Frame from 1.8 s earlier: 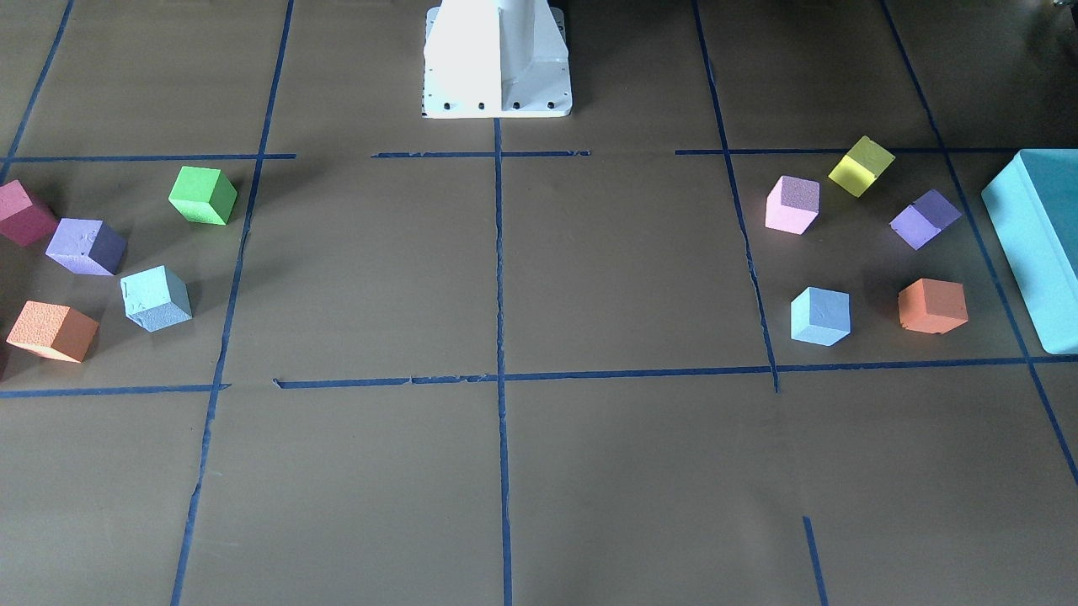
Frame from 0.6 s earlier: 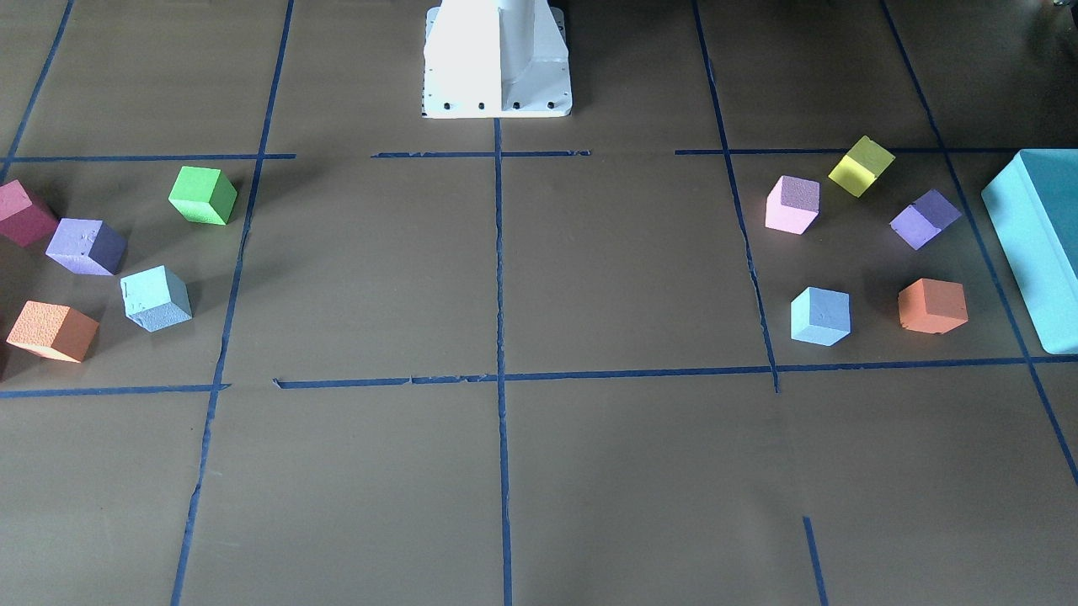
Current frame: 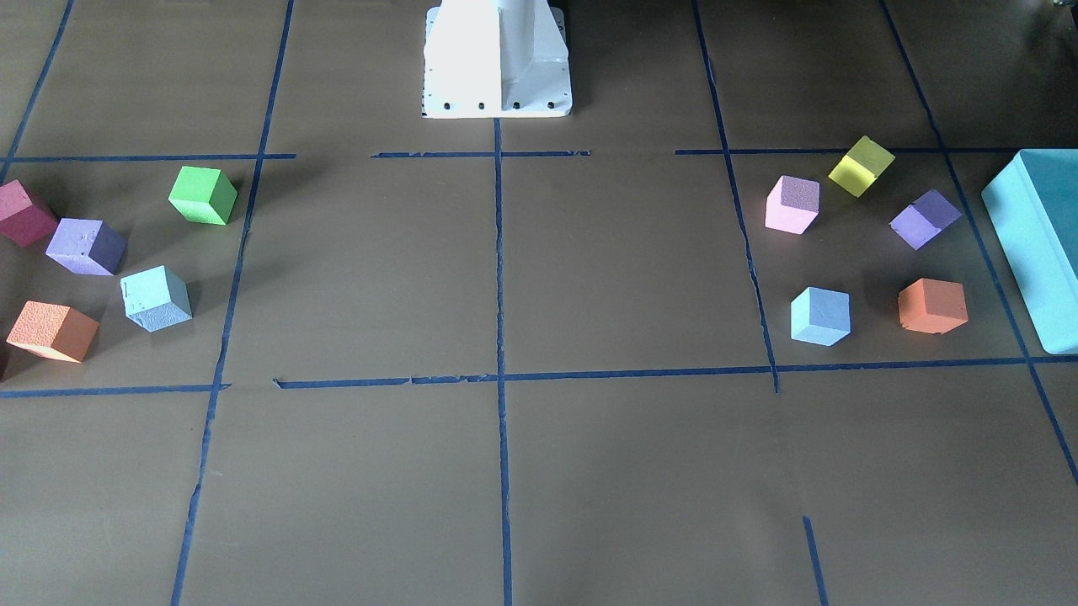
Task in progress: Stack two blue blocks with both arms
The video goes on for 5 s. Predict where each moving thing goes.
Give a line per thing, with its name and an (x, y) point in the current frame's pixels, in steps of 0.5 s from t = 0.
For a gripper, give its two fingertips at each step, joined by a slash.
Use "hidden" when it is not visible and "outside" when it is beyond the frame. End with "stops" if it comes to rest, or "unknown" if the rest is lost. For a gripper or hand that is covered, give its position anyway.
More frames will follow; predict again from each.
light blue block: (157, 298) (157, 298) (157, 298) (157, 298) (157, 298) (157, 298) (160, 297) (188, 301) (255, 303) (423, 296) (492, 296)
robot's right gripper: outside outside (98, 258)/(26, 272) (150, 278)/(83, 293) (178, 282)/(113, 298) (188, 290)/(125, 305) (188, 296)/(140, 307) (196, 297)/(157, 307) (313, 296)/(272, 306) (473, 296)/(435, 298) (517, 298)/(480, 297)

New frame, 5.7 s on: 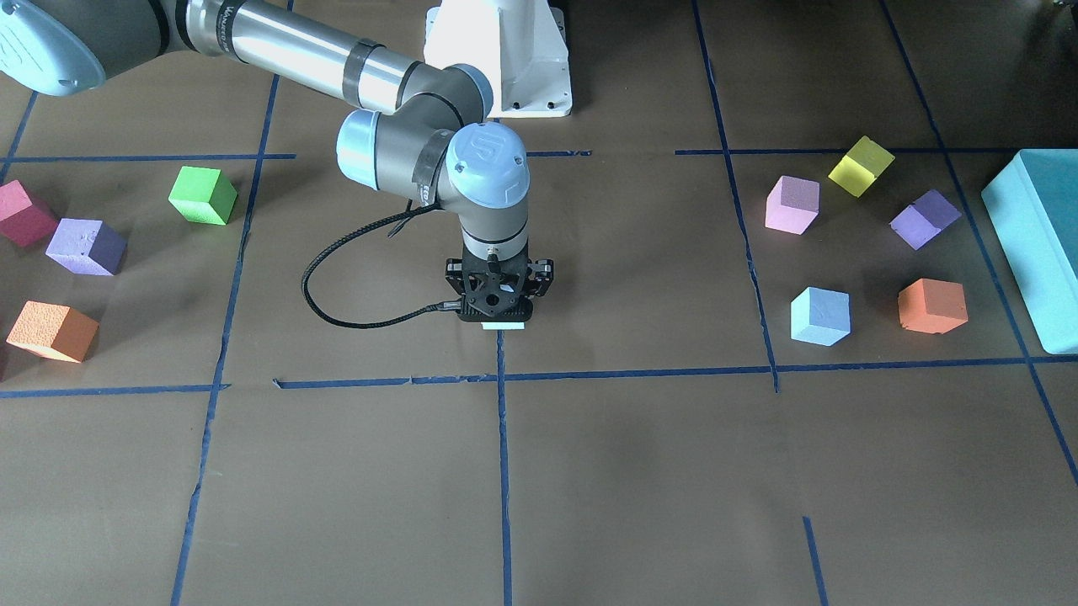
robot's left gripper: outside outside outside outside outside (1074, 181)/(1007, 161) (954, 214)/(885, 195) (896, 275)/(833, 261) (869, 301)/(808, 291) (851, 318)/(792, 308) (844, 330)/(787, 319)
robot's right gripper: (521, 307)/(485, 306) (521, 307)/(484, 307) (533, 304)/(474, 304) (544, 287)/(481, 287) (508, 226)/(435, 224) (299, 226)/(211, 233) (93, 221)/outside outside outside stops

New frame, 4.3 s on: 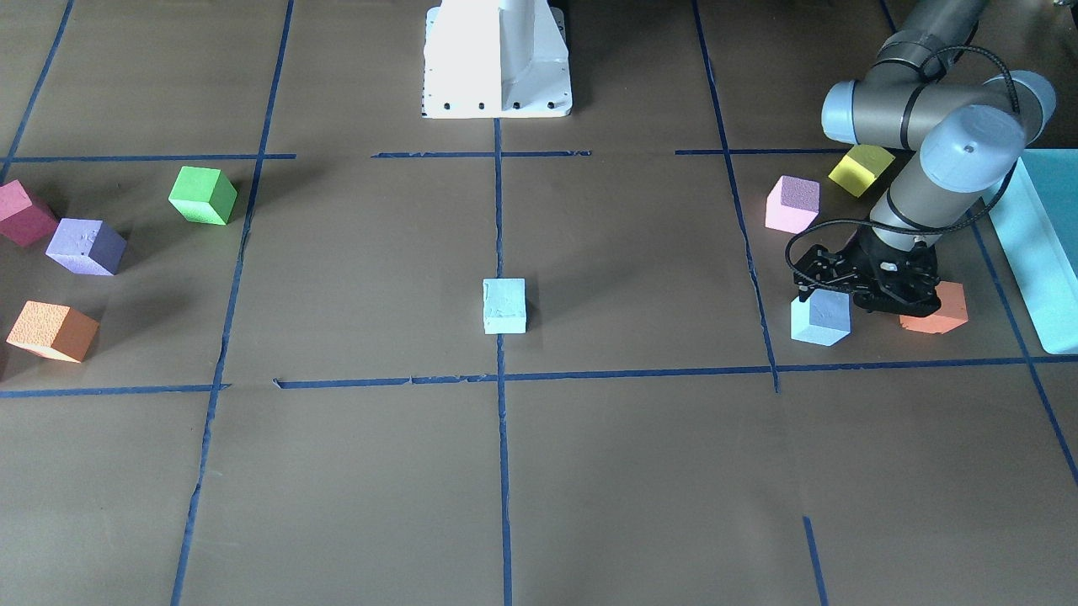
light blue block: (820, 316) (820, 316) (818, 316) (816, 294) (803, 268) (782, 251) hidden hidden hidden hidden hidden
robot's left gripper: (860, 310)/(800, 301) (845, 328)/(788, 317) (840, 330)/(787, 319) (830, 316)/(796, 309) (817, 271)/(778, 265) (724, 263)/(683, 263) (575, 269)/(534, 271) (525, 282)/(487, 283) (521, 288)/(484, 289) stops

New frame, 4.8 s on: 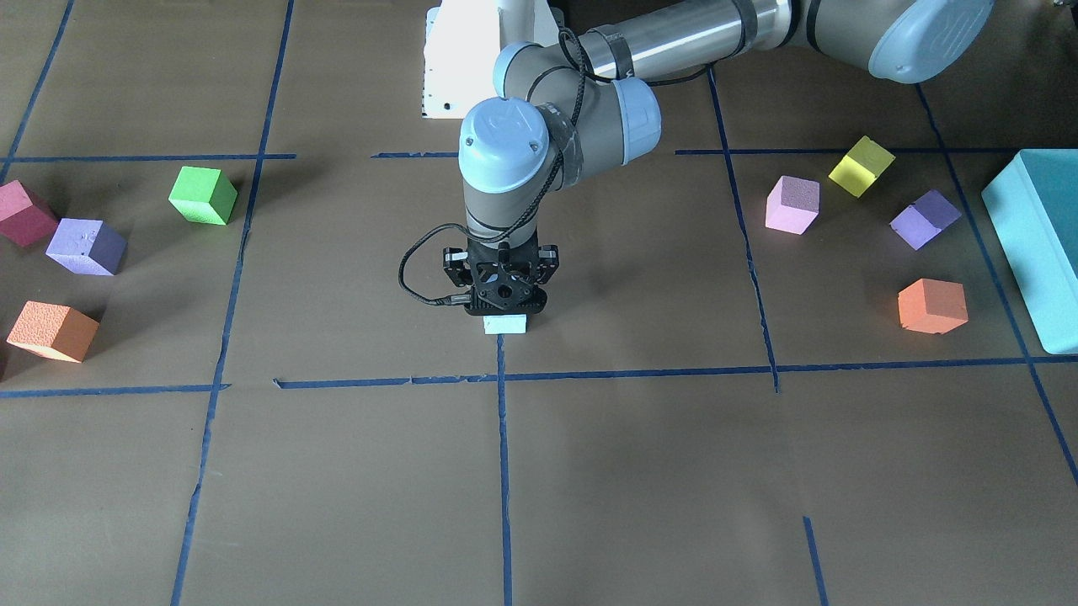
robot's left gripper: (519, 290)/(482, 291) (532, 292)/(476, 294) (539, 286)/(472, 289) (585, 227)/(514, 227) (751, 195)/(678, 190) (947, 204)/(870, 197) outside/(1040, 188) outside outside outside outside

